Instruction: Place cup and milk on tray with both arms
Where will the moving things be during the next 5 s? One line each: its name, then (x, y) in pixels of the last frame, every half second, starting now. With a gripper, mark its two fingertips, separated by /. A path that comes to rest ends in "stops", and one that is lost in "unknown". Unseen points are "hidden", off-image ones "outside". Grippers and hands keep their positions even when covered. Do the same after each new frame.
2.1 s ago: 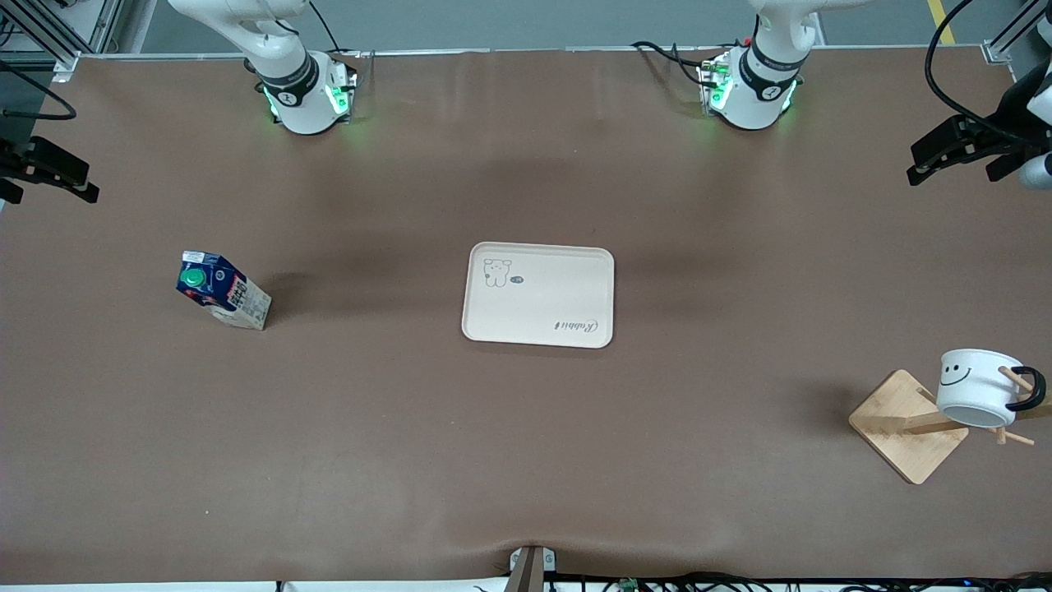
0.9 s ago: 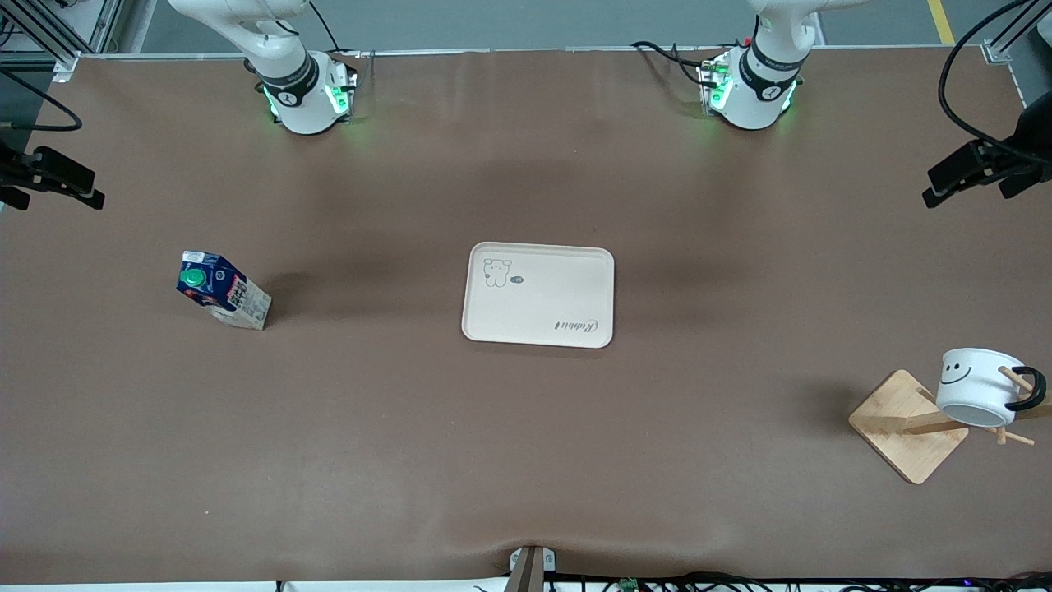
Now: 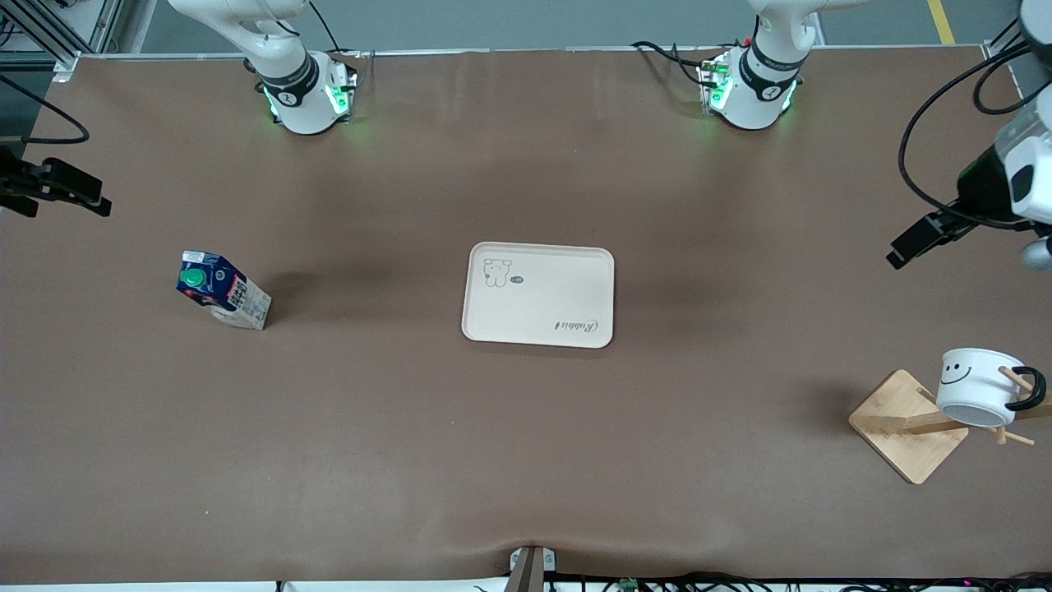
robot's left gripper: (895, 262)/(946, 236) (861, 294)/(903, 266) (915, 315)/(953, 284) (956, 319)/(1002, 297) (962, 330)/(1012, 312) (955, 346)/(1006, 330) (955, 361)/(1006, 346) (945, 375)/(991, 363) (945, 381)/(967, 375) (937, 385)/(942, 384) (929, 380)/(934, 380)
robot's right gripper: (39, 211)/(106, 210) (44, 215)/(111, 214) (44, 215)/(111, 214) (46, 216)/(113, 216) (47, 216)/(113, 216) (47, 216)/(113, 216) (47, 216)/(113, 216) (47, 216)/(113, 216) (47, 216)/(113, 216) (78, 252)/(140, 251) (115, 279)/(171, 279)

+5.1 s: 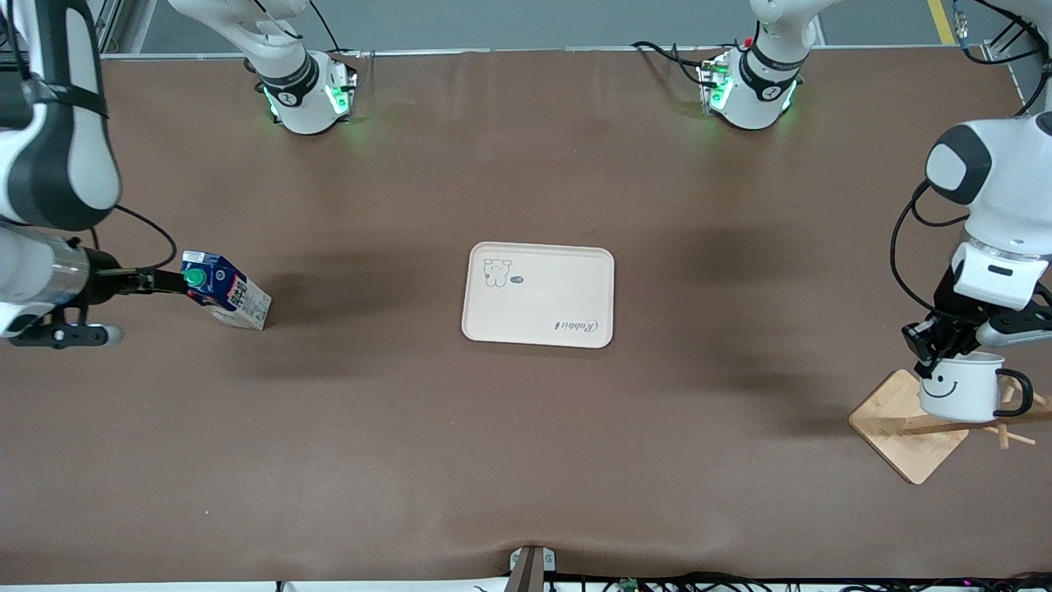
white smiley mug: (966, 388) (907, 368) (778, 339) (648, 310) hidden hidden hidden hidden (593, 273) stops
blue and white milk carton: (224, 291) (224, 291) (224, 291) (224, 291) (214, 286) (191, 279) (209, 284) (297, 281) (384, 279) (440, 276) (474, 272)
robot's left gripper: (926, 374)/(930, 373) (863, 351)/(868, 350) (717, 335)/(720, 334) (599, 299)/(603, 297) (559, 271)/(562, 269) (565, 271)/(568, 269) (564, 275)/(575, 269) (566, 295)/(605, 274) (680, 316)/(732, 298) (826, 302)/(889, 289) (902, 252)/(978, 244)
robot's right gripper: (127, 287)/(181, 287) (155, 278)/(204, 280) (182, 268)/(228, 275) (189, 267)/(226, 273) (182, 262)/(211, 267) (149, 253)/(181, 258) (157, 257)/(192, 259) (237, 253)/(273, 256) (359, 249)/(392, 252) (441, 250)/(473, 254) (486, 247)/(515, 251)

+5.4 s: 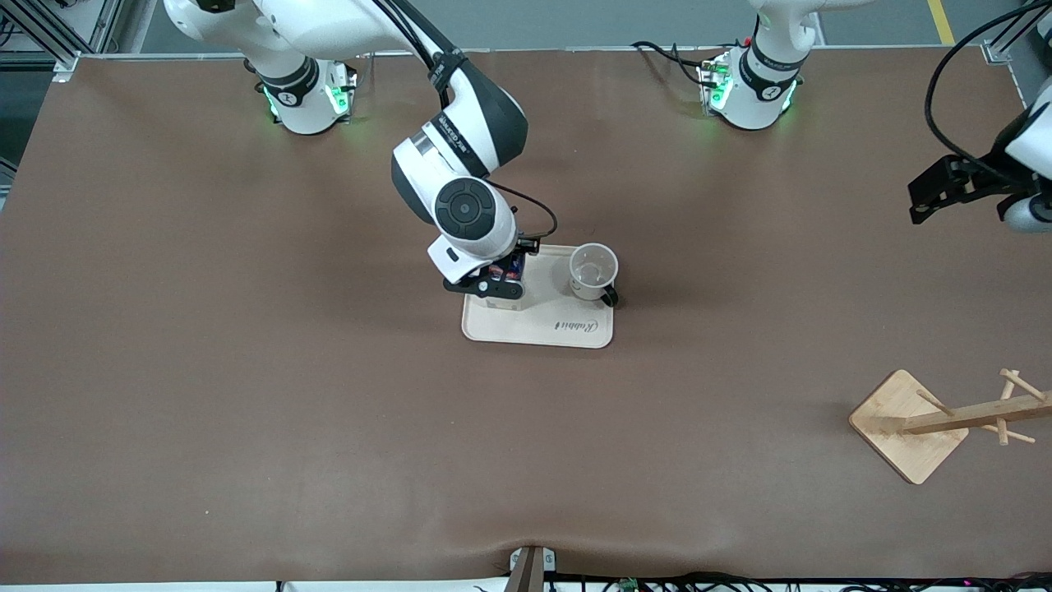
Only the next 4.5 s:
robot's left gripper: (918, 215)/(999, 213) (922, 192)/(999, 190) (916, 188)/(993, 185) (917, 189)/(994, 186) (928, 192)/(1005, 188) (938, 197)/(1014, 191) (947, 199)/(1023, 193) (959, 200)/(1035, 192) (959, 200)/(1035, 192) (942, 198)/(1017, 192)
robot's right gripper: (486, 245)/(520, 249) (474, 244)/(523, 250) (401, 244)/(456, 256) (295, 277)/(353, 296) (204, 269)/(261, 291) (121, 262)/(179, 267) (44, 249)/(110, 244) (37, 240)/(108, 234) (21, 231)/(92, 227) (23, 220)/(92, 224)

